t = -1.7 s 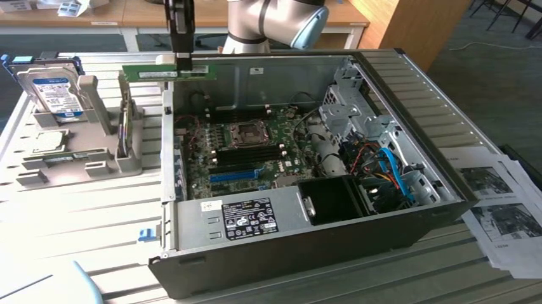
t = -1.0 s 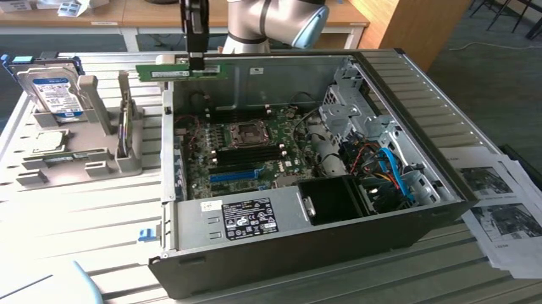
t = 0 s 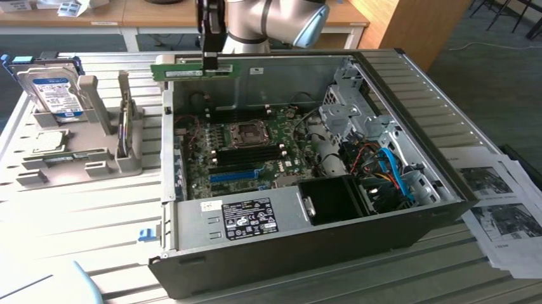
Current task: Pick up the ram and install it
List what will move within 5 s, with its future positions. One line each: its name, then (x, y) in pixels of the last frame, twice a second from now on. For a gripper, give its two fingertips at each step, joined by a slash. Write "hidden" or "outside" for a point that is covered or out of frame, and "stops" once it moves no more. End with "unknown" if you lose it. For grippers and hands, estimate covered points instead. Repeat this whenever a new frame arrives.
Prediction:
green RAM stick: (196, 72) (204, 72) (211, 72) (217, 71) (223, 71) (229, 71) (234, 71) (239, 71) stops
black robot gripper: (210, 70)/(211, 67) (218, 70)/(218, 66) (225, 69)/(225, 66) (232, 69)/(231, 65) (238, 68)/(238, 65) (244, 68)/(243, 65) (249, 68)/(249, 65) (255, 68)/(254, 65) stops

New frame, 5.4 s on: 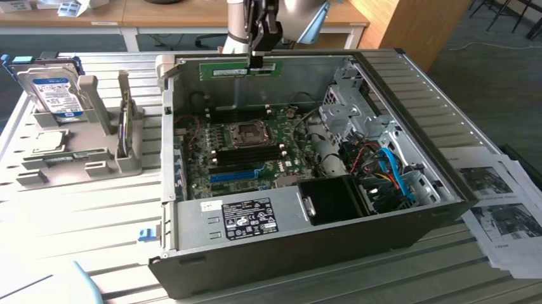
green RAM stick: (240, 71) (240, 73) (240, 76) (240, 79) (240, 81) (240, 82) (240, 82) (240, 84) (240, 87) (240, 91) (240, 93)
black robot gripper: (257, 68)/(256, 65) (257, 71)/(256, 67) (256, 73)/(256, 70) (256, 76)/(255, 73) (256, 78)/(255, 75) (256, 79)/(255, 76) (256, 80)/(255, 76) (256, 81)/(255, 78) (255, 85)/(254, 81) (255, 88)/(254, 85) (255, 91)/(254, 88)

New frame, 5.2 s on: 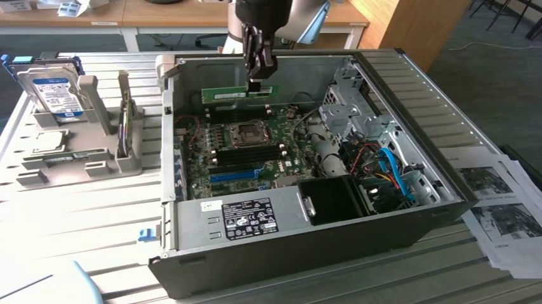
green RAM stick: (240, 95) (240, 98) (240, 101) (240, 104) (240, 107) (240, 109) (240, 112) (240, 115) (240, 118) (240, 121) (240, 123)
black robot gripper: (255, 92)/(254, 89) (254, 95)/(254, 92) (254, 98)/(253, 95) (254, 101)/(253, 98) (253, 104)/(252, 101) (253, 108)/(252, 104) (252, 111)/(252, 107) (252, 113)/(251, 110) (252, 116)/(251, 113) (252, 119)/(251, 116) (252, 121)/(251, 118)

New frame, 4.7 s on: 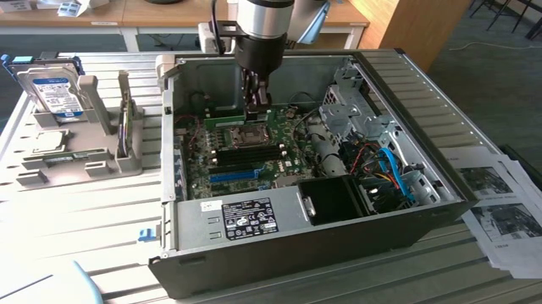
green RAM stick: (240, 122) (240, 123) (239, 125) (240, 126) (242, 126) (245, 126) stops
black robot gripper: (252, 120)/(251, 117) (252, 122)/(251, 118) (252, 123)/(251, 120) (253, 124)/(252, 121) (255, 124)/(254, 121) (258, 124)/(257, 121) stops

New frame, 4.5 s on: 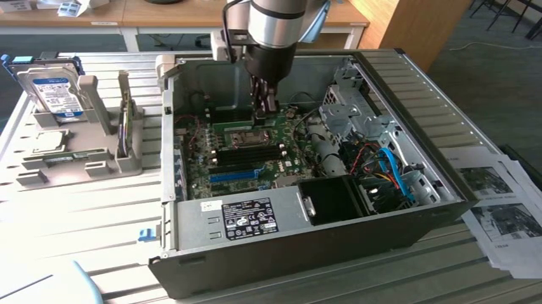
green RAM stick: (247, 127) (248, 129) (248, 131) (248, 132) (249, 134) (249, 136) (248, 138) (248, 141) stops
black robot gripper: (260, 126)/(259, 122) (260, 127)/(260, 124) (261, 129)/(260, 126) (261, 131)/(260, 127) (262, 133)/(261, 129) (261, 135)/(261, 132) (261, 137)/(260, 134) (261, 140)/(260, 137) stops

